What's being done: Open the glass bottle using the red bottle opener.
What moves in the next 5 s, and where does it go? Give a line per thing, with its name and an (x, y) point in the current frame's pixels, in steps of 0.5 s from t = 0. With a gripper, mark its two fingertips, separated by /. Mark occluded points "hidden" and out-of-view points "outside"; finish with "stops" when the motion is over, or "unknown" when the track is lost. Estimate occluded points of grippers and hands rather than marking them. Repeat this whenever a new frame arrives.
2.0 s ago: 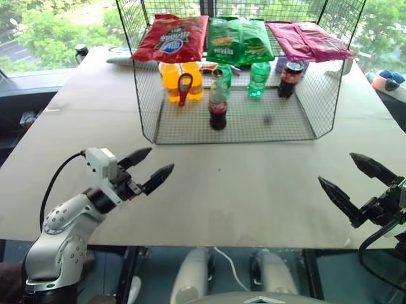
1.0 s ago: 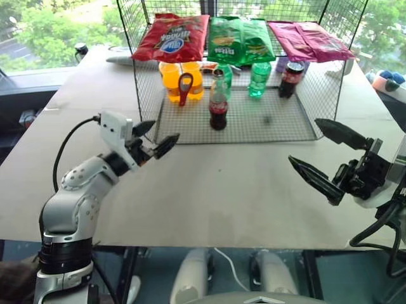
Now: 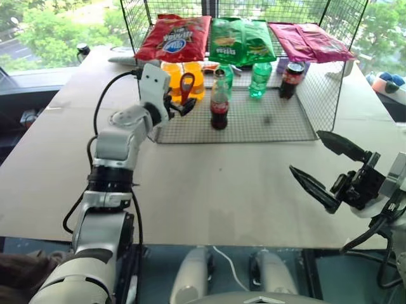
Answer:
red bottle opener: (185, 88) (185, 88) (188, 87) (202, 94) (243, 115) (261, 120) (252, 117) (258, 115) stops
left gripper: (171, 92)/(197, 98) (177, 86)/(193, 94) (185, 84)/(190, 86) (200, 91)/(204, 95) (241, 112)/(244, 114) (258, 115)/(262, 118) (248, 112)/(252, 115) (251, 110)/(255, 113) (249, 108)/(253, 111) (250, 105)/(256, 108) (250, 103)/(259, 104)
right gripper: (289, 166)/(317, 132) (288, 161)/(317, 128) (287, 158)/(317, 127) (284, 156)/(315, 130) (268, 162)/(295, 137) (266, 140)/(298, 117) (255, 130)/(280, 120) (255, 120)/(267, 117) (256, 116)/(264, 114) (256, 115)/(262, 113) (256, 114)/(261, 112)

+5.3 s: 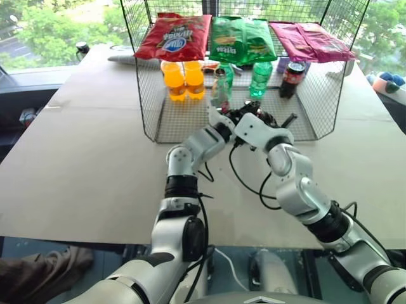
red bottle opener: (257, 113) (275, 115) (289, 118) (294, 121) (296, 120) (299, 118) (300, 119) (279, 124) (265, 126) (258, 128) (256, 129)
glass cola bottle: (218, 103) (218, 103) (218, 103) (218, 103) (218, 103) (218, 103) (222, 107) (235, 133) (237, 149) (233, 153) (234, 153)
red metal bottle cap: (218, 73) (218, 73) (218, 73) (218, 73) (218, 73) (218, 73) (219, 75) (235, 103) (239, 121) (234, 127) (236, 126)
left gripper: (250, 101)/(261, 103) (226, 103)/(242, 112) (203, 101)/(222, 116) (201, 90)/(222, 104) (211, 87)/(232, 100) (214, 90)/(233, 100) (217, 95)/(236, 106) (234, 119)/(248, 137) (238, 135)/(249, 155) (233, 139)/(245, 159) (235, 139)/(247, 159)
right gripper: (256, 113)/(260, 111) (276, 120)/(280, 116) (291, 126)/(296, 122) (295, 129)/(301, 125) (297, 129)/(304, 124) (299, 128)/(306, 123) (300, 128)/(307, 123) (282, 131)/(287, 126) (269, 132)/(274, 128) (262, 135)/(268, 130) (259, 136)/(265, 132)

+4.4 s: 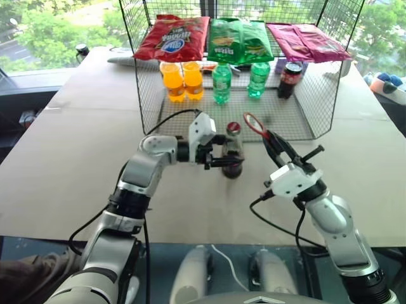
red bottle opener: (259, 128) (256, 129) (254, 128) (256, 126) (262, 124) (268, 122) (264, 124) (257, 126) (252, 126) (248, 126) (247, 128)
left gripper: (233, 139)/(245, 160) (234, 139)/(246, 159) (236, 139)/(248, 158) (238, 135)/(250, 160) (241, 124)/(252, 151) (242, 124)/(251, 142) (241, 127)/(250, 139) (240, 128)/(248, 140) (240, 129)/(247, 141) stops
right gripper: (263, 134)/(268, 130) (260, 135)/(265, 131) (257, 134)/(263, 131) (259, 133)/(265, 128) (265, 129)/(270, 125) (270, 129)/(276, 124) (267, 130)/(273, 126) (261, 132)/(266, 128) (256, 132)/(262, 128) (252, 132)/(257, 128) (251, 134)/(257, 130)

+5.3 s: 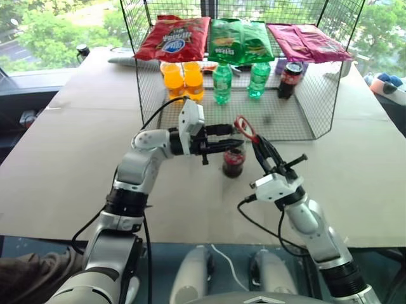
red bottle opener: (248, 131) (250, 133) (253, 135) (256, 134) (259, 134) (260, 124) (274, 115) (282, 157) (279, 172) stops
red metal bottle cap: (240, 127) (241, 127) (243, 128) (245, 129) (247, 130) (243, 129) (232, 134) (232, 134) (232, 134) (232, 134) (197, 186)
left gripper: (238, 129)/(244, 141) (239, 130)/(245, 143) (241, 131)/(247, 144) (242, 132)/(248, 146) (243, 133)/(249, 148) (242, 132)/(248, 146) (240, 132)/(247, 147) (240, 132)/(248, 146) (241, 132)/(249, 146) (241, 132)/(249, 146) (237, 127)/(247, 155)
right gripper: (252, 138)/(258, 134) (254, 139)/(259, 135) (258, 141)/(263, 137) (262, 139)/(266, 134) (266, 137)/(269, 132) (266, 128)/(270, 122) (276, 123)/(281, 118) (279, 164)/(285, 162) (275, 172)/(281, 173) (275, 174)/(298, 175) (277, 170)/(302, 172)

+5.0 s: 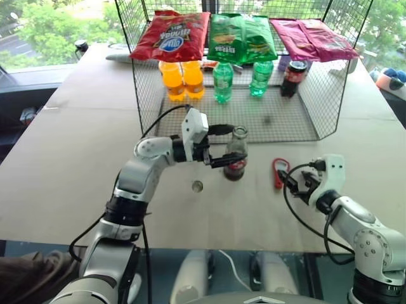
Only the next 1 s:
left gripper: (237, 127)/(247, 155) (215, 134)/(226, 158) (163, 160)/(178, 181)
right gripper: (277, 170)/(302, 172) (282, 171)/(309, 162) (316, 210)/(344, 191)

